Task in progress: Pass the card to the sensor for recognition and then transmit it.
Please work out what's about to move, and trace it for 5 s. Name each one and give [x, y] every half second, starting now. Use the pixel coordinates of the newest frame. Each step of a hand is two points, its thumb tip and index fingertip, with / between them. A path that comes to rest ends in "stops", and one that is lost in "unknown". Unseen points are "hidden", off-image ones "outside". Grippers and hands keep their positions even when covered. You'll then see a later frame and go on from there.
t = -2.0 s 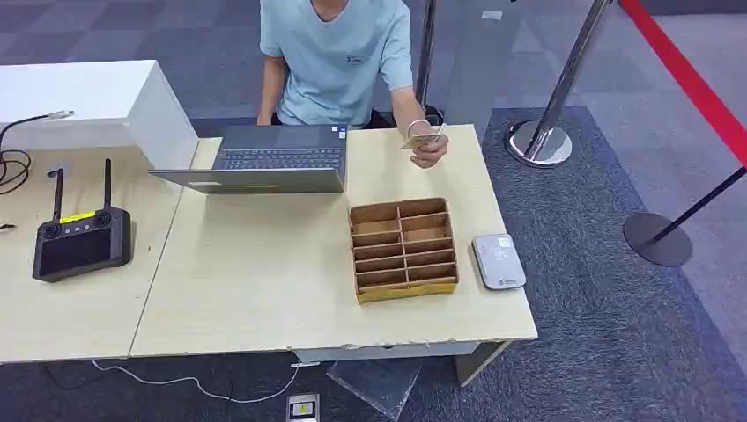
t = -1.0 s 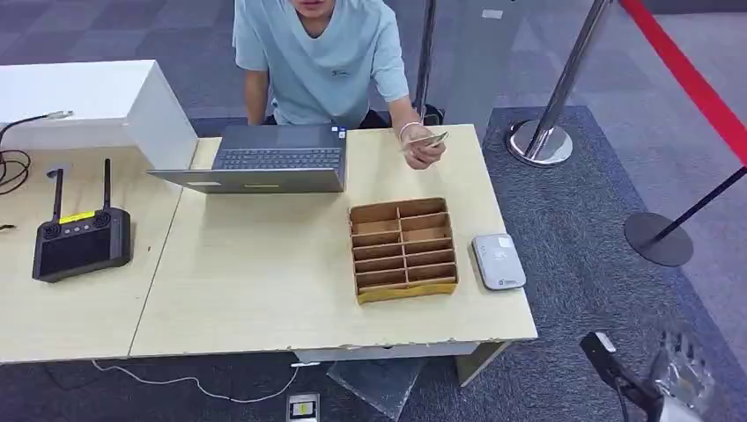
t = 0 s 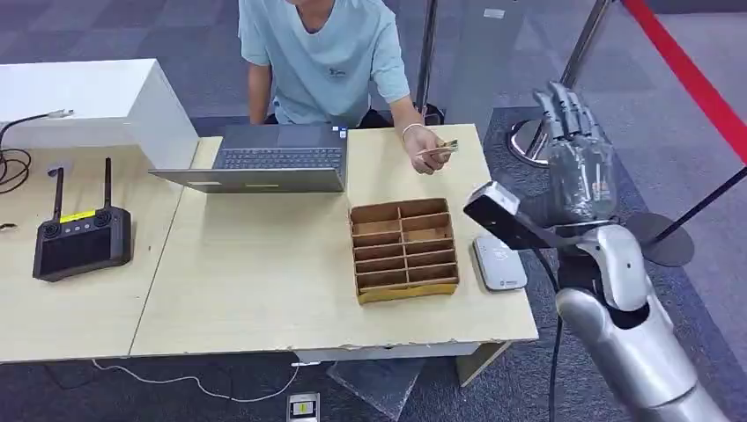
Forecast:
yellow card: [435, 150] [424, 155] [415, 180] [416, 194] [418, 194] [418, 196] stops
stack of yellow cards: [445, 147] hidden hidden [435, 184] hidden hidden hidden hidden hidden hidden [430, 188]
robot hand: [514, 204]/[538, 92] [433, 217]/[447, 130] [403, 222]/[402, 169] [404, 219]/[401, 193] [403, 216]/[405, 198] [405, 214]/[408, 198] [409, 208]/[412, 193] [408, 220]/[409, 182] [408, 224]/[414, 171] [410, 225]/[423, 161] [413, 222]/[429, 157]
human hand on the right: [431, 149]/[442, 157] [417, 153]/[427, 162] [410, 175]/[423, 183] [406, 187]/[423, 194] [404, 188]/[422, 195] [405, 189]/[421, 197] [407, 190]/[422, 198] [405, 190]/[421, 199] [407, 191]/[420, 200] stops

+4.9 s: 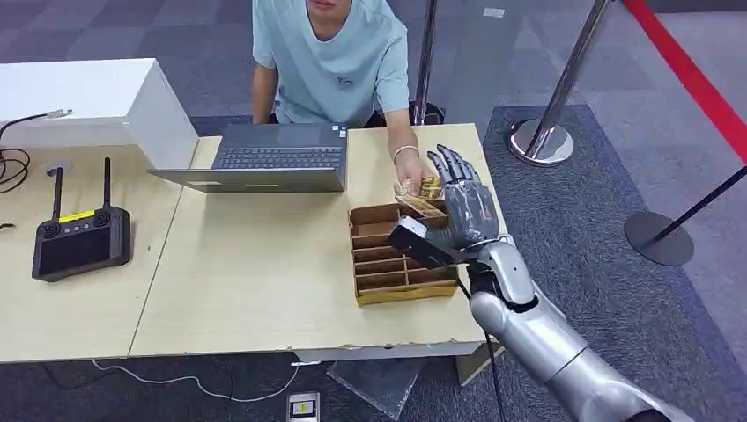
yellow card: [418, 202] [424, 194] [430, 190] [453, 191] [487, 195] [510, 206] [520, 221] [512, 240] [505, 256] [492, 267] [482, 277]
stack of yellow cards: [430, 188] [430, 189] [420, 181] [381, 113] [343, 31] hidden hidden hidden hidden hidden hidden
robot hand: [411, 225]/[430, 153] [422, 208]/[428, 173] [432, 197]/[431, 184] [453, 195]/[454, 183] [487, 199]/[488, 188] [509, 211]/[510, 200] [518, 225]/[520, 215] [510, 244]/[511, 233] [501, 260]/[503, 248] [485, 271]/[487, 258] [473, 280]/[475, 266]
human hand on the right: [412, 192]/[420, 202] [411, 191]/[420, 201] [403, 177]/[406, 187] [373, 108]/[363, 115] [347, 29]/[336, 36] [359, 23]/[351, 30] [366, 20]/[359, 27] stops

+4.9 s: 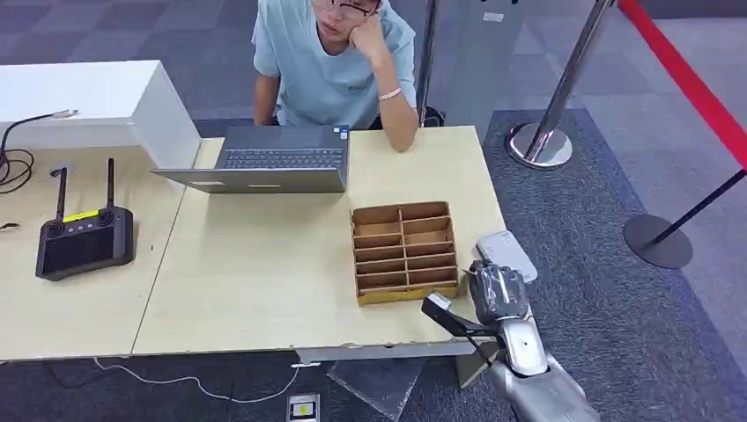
yellow card: [481, 276] [487, 271] [495, 239] [493, 204] [473, 172] [461, 162] [455, 167] [450, 171] [449, 173] [451, 171] [427, 164]
stack of yellow cards: hidden hidden [434, 30] hidden hidden hidden hidden hidden hidden hidden [438, 176]
grey card sensor: [508, 259] [508, 258] [508, 258] hidden [491, 263] [491, 263] [491, 263] [491, 263] [491, 263] [491, 263] hidden
robot hand: [473, 280]/[475, 266] [477, 275]/[476, 262] [484, 246]/[486, 234] [481, 210]/[483, 196] [463, 179]/[464, 164] [453, 169]/[453, 154] [447, 173]/[448, 158] [442, 178]/[444, 163] [441, 180]/[444, 164] [442, 189]/[445, 151] [439, 205]/[442, 143]
human hand on the right: [364, 22]/[356, 28] [379, 22]/[370, 28] [434, 72]/[430, 78] [472, 239]/[490, 239] [467, 239]/[484, 241] [458, 220]/[474, 223] [448, 189]/[460, 194] [441, 171]/[452, 177] [442, 172]/[454, 178] [446, 171]/[456, 178] [432, 167]/[438, 179]

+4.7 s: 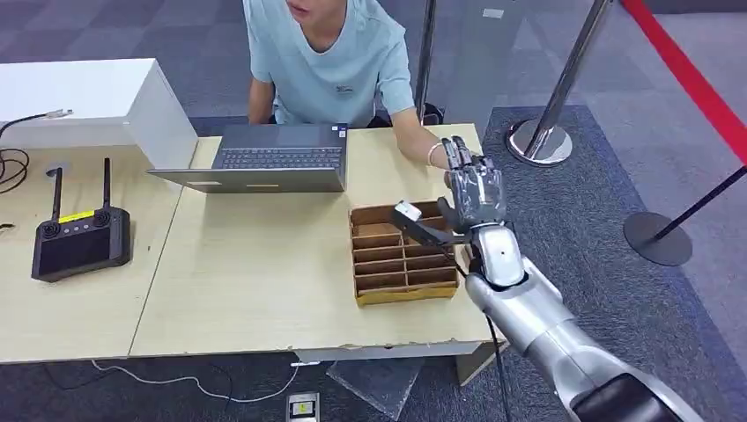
yellow card: [451, 171] [411, 160] [368, 129] [324, 98] [281, 68] [265, 59] [267, 64] [280, 75] [285, 76] [300, 95] [347, 166]
stack of yellow cards: hidden [438, 176] [391, 141] [344, 106] [296, 71] [297, 79] [300, 83] [302, 84] [300, 87] [304, 88] [327, 75]
robot hand: [441, 200]/[445, 140] [438, 209]/[440, 146] [440, 202]/[446, 138] [443, 196]/[452, 130] [446, 190]/[458, 122] [457, 198]/[474, 130] [465, 198]/[488, 131] [467, 197]/[493, 131] [469, 200]/[495, 134] [469, 205]/[494, 139] [470, 208]/[492, 142]
human hand on the left: outside outside outside outside [285, 63]/[284, 77] [267, 54]/[262, 64] [272, 61]/[264, 69] [280, 67]/[272, 74] [279, 66]/[271, 74] [290, 82]/[291, 92] [334, 151]/[348, 156]
human hand on the right: [447, 170]/[456, 180] [421, 164]/[426, 178] [378, 134]/[380, 146] [334, 104]/[333, 114] [291, 73]/[287, 82] [291, 76]/[288, 87] [294, 80]/[288, 89] [297, 81]/[289, 89] [298, 79]/[285, 87] [303, 80]/[288, 89] [328, 67]/[310, 72]

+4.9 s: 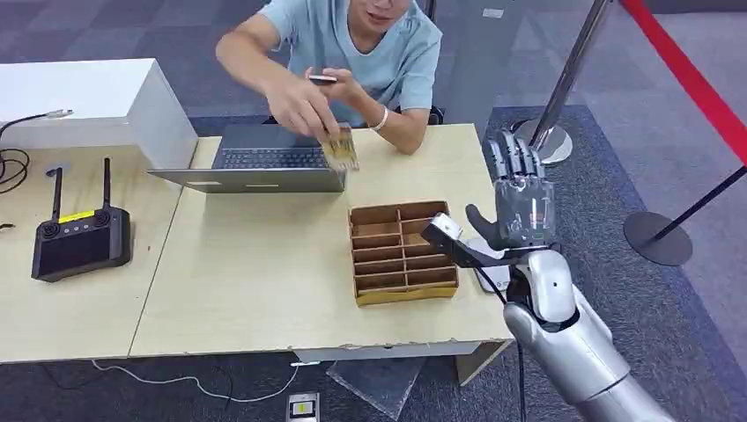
yellow card: [340, 147] [377, 245] [379, 248] [378, 257] stops
stack of yellow cards: [323, 79] [340, 59] [347, 58] [346, 61] [338, 62] [327, 63] hidden hidden hidden hidden hidden
robot hand: [470, 207]/[493, 141] [470, 210]/[491, 143] [468, 216]/[488, 150] [449, 234]/[460, 167] [433, 252]/[436, 184] [422, 270]/[420, 204] [404, 278]/[400, 212] [381, 279]/[377, 212] [369, 280]/[364, 214] [373, 280]/[367, 219] [376, 280]/[370, 223]
human hand on the left: [326, 127]/[340, 133] [365, 246]/[382, 249] [372, 248]/[388, 252] [369, 257]/[388, 264] [331, 168]/[348, 178] [273, 89]/[282, 100] outside outside outside outside outside
human hand on the right: [324, 71]/[307, 76] [340, 52]/[321, 58] [347, 51]/[327, 57] [346, 54]/[326, 60] [339, 55]/[321, 63] [329, 55]/[314, 68] outside outside outside outside outside

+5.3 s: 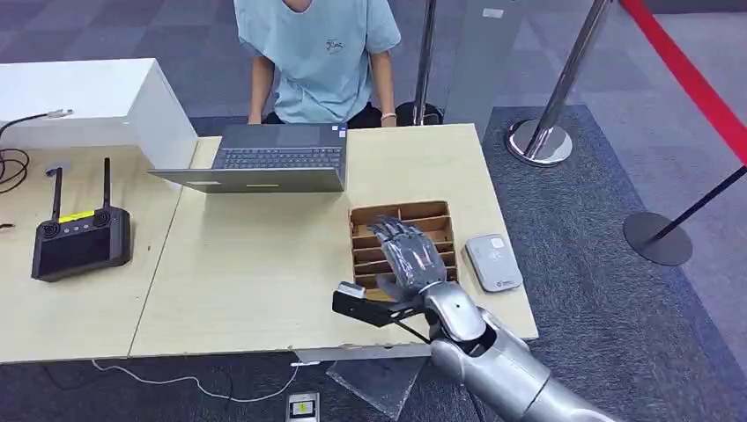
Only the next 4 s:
yellow card: [378, 262] [378, 262] [378, 262] [378, 262] [378, 262] [378, 262] [388, 263] [385, 255] [377, 245]
robot hand: [378, 280]/[371, 226] [377, 281]/[369, 223] [377, 282]/[367, 220] [376, 283]/[365, 217] [378, 286]/[368, 222] [389, 285]/[380, 221] [396, 273]/[392, 246] [391, 263]/[389, 245] [383, 253]/[381, 236]

